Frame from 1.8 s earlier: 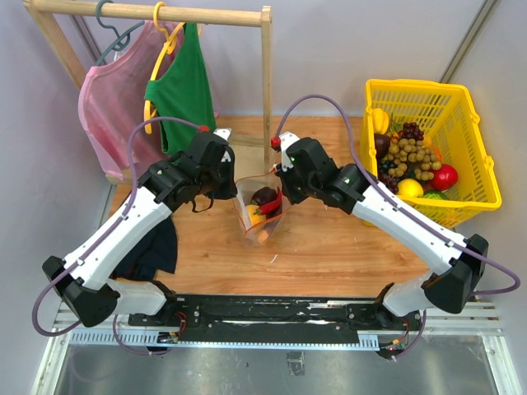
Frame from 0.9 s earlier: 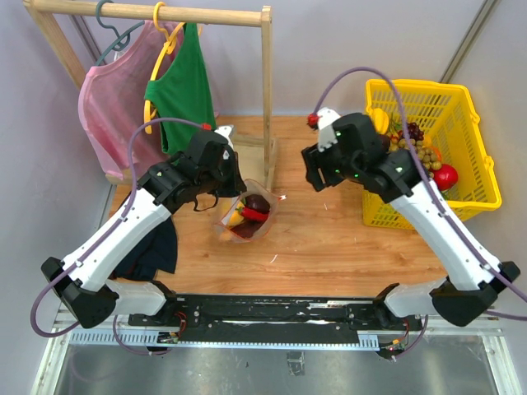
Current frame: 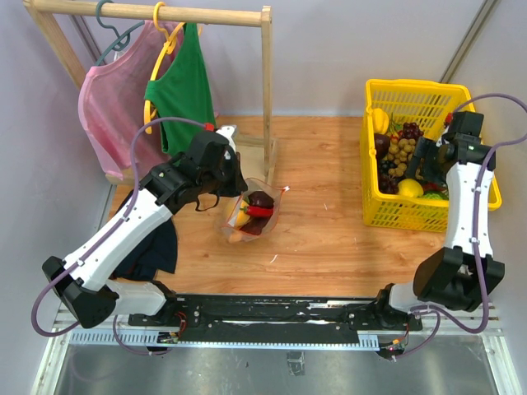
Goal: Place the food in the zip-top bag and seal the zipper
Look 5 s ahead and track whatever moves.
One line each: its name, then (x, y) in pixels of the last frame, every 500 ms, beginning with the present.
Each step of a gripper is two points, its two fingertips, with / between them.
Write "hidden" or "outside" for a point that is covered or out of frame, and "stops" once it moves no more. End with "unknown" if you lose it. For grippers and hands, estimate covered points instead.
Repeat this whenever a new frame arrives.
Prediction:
bumpy green custard apple: (434, 200) (434, 200) (434, 200) (432, 198) (430, 196) (428, 187) (417, 167) (367, 154) (298, 175) (260, 199) (258, 207)
robot's right gripper: (410, 176)/(438, 185) (412, 186)/(441, 197) (411, 188)/(442, 199) (422, 195)/(456, 204) (413, 204)/(442, 212) (419, 191)/(446, 199) (412, 162)/(442, 167) (357, 153)/(385, 146) (287, 189)/(305, 172) (252, 211)/(268, 192) (254, 207)/(272, 187)

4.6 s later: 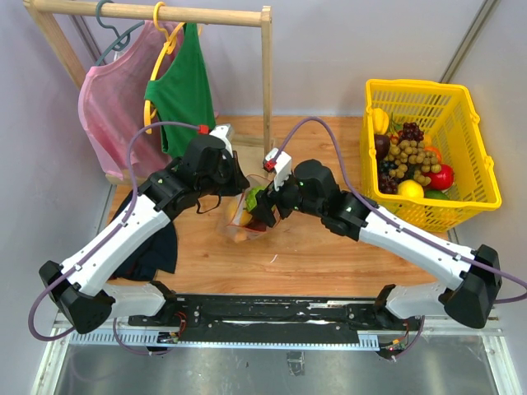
clear zip-top bag with orange zipper: (251, 210) (252, 211) (253, 211) (252, 211) (255, 211) (264, 208) (268, 205) (269, 203) (271, 202) (263, 205) (257, 208)
bumpy green custard apple: (259, 199) (258, 208) (258, 217) (257, 219) (258, 217) (263, 213) (266, 211) (268, 210) (268, 208) (269, 198) (270, 192)
robot's left gripper: (248, 183)/(248, 183) (251, 183)/(251, 183) (250, 184)/(250, 184) (250, 185)/(250, 185) (250, 186)/(250, 186) (247, 188)/(254, 188) (235, 216)/(252, 217) (239, 222)/(256, 226) (251, 220)/(256, 223) (251, 205)/(251, 205) (245, 201)/(245, 201)
robot's right gripper: (252, 210)/(268, 191) (254, 206)/(273, 186) (259, 203)/(280, 181) (274, 198)/(293, 186) (279, 202)/(280, 202) (284, 186)/(284, 185) (287, 183)/(287, 182) (286, 182)/(286, 182) (285, 181)/(286, 181) (295, 177)/(308, 175) (310, 187)/(328, 174)

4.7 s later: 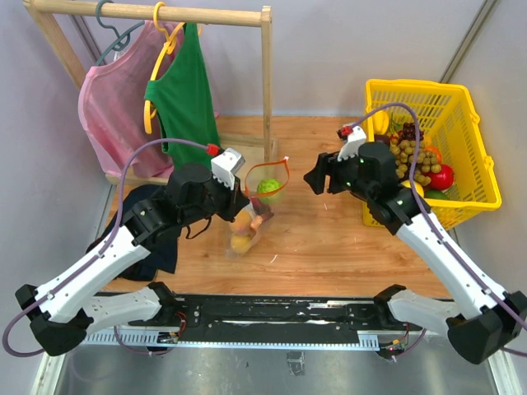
clear zip-top bag with orange zipper: (256, 207) (258, 208) (259, 210) (260, 214) (258, 218) (257, 219) (256, 219) (257, 218) (260, 215) (263, 214) (268, 215)
bumpy green custard apple: (269, 191) (271, 193) (273, 196) (275, 202) (273, 205) (274, 206) (274, 207) (278, 208) (284, 209) (286, 208) (290, 210)
robot's left gripper: (249, 200)/(249, 200) (242, 207)/(242, 207) (239, 216)/(239, 216) (239, 222)/(239, 222) (240, 222)/(240, 222) (240, 227)/(240, 227) (240, 228)/(240, 228) (228, 214)/(228, 214) (220, 204)/(223, 206) (226, 193)/(241, 215) (266, 182)/(274, 210)
robot's right gripper: (305, 176)/(324, 170) (302, 195)/(316, 178) (295, 197)/(303, 174) (293, 200)/(299, 175) (286, 207)/(287, 188) (286, 204)/(286, 185) (286, 199)/(285, 194) (294, 197)/(294, 195) (296, 201)/(296, 199) stops

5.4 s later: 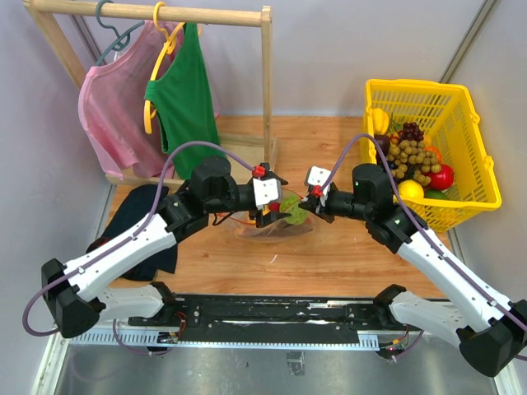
clear zip-top bag with orange zipper: (273, 216) (274, 218) (272, 219) (271, 221) (271, 225) (270, 226) (268, 226) (267, 226) stops
bumpy green custard apple: (293, 211) (293, 212) (292, 214) (288, 217) (286, 220) stops
robot's left gripper: (288, 185)/(292, 215) (291, 188)/(295, 208) (290, 201)/(291, 202) (286, 206)/(286, 206) (279, 208)/(279, 208) (279, 207)/(279, 207) (275, 206)/(275, 206) (277, 209)/(277, 209) (277, 202)/(280, 213) (287, 199)/(290, 214) (292, 210)/(292, 210)
robot's right gripper: (298, 204)/(299, 202) (298, 204)/(298, 202) (297, 205)/(297, 204) (293, 212)/(295, 202) (288, 220)/(290, 206) (288, 209)/(289, 209) (290, 213)/(292, 204) (285, 210)/(286, 201) (284, 207)/(284, 207) stops

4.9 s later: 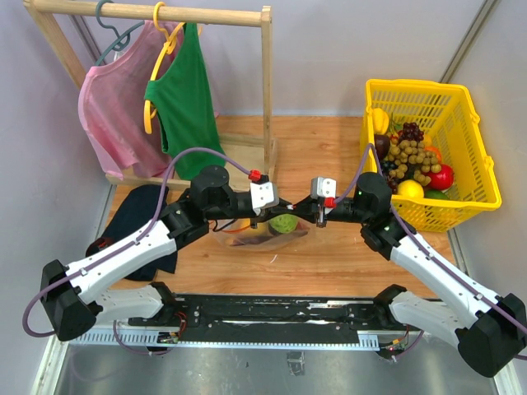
bumpy green custard apple: (283, 220) (282, 222) (281, 225) (282, 227) (280, 222) (273, 224) (276, 226) (278, 229) stops
robot's left gripper: (292, 209)/(292, 211) (283, 209)/(283, 210) (279, 210)/(279, 210) (287, 213)/(287, 213) (283, 211)/(284, 211) (278, 209)/(279, 209) (284, 211)/(284, 212) stops

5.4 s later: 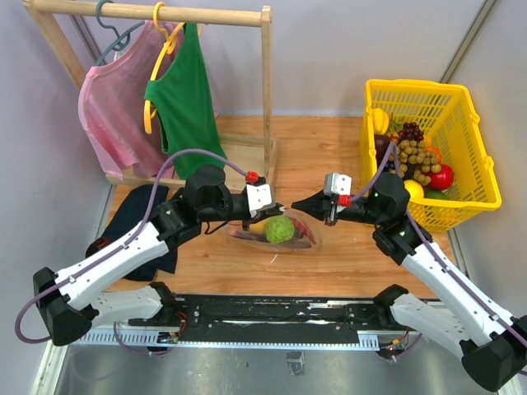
robot's right gripper: (292, 205)/(292, 205) (289, 215)/(290, 205) (280, 218)/(280, 210) (280, 212)/(280, 212) (283, 210)/(283, 209) (281, 213)/(282, 210) (279, 214)/(279, 213) (279, 213)/(279, 212) (280, 211)/(280, 210) (284, 207)/(284, 206) (283, 216)/(284, 203)

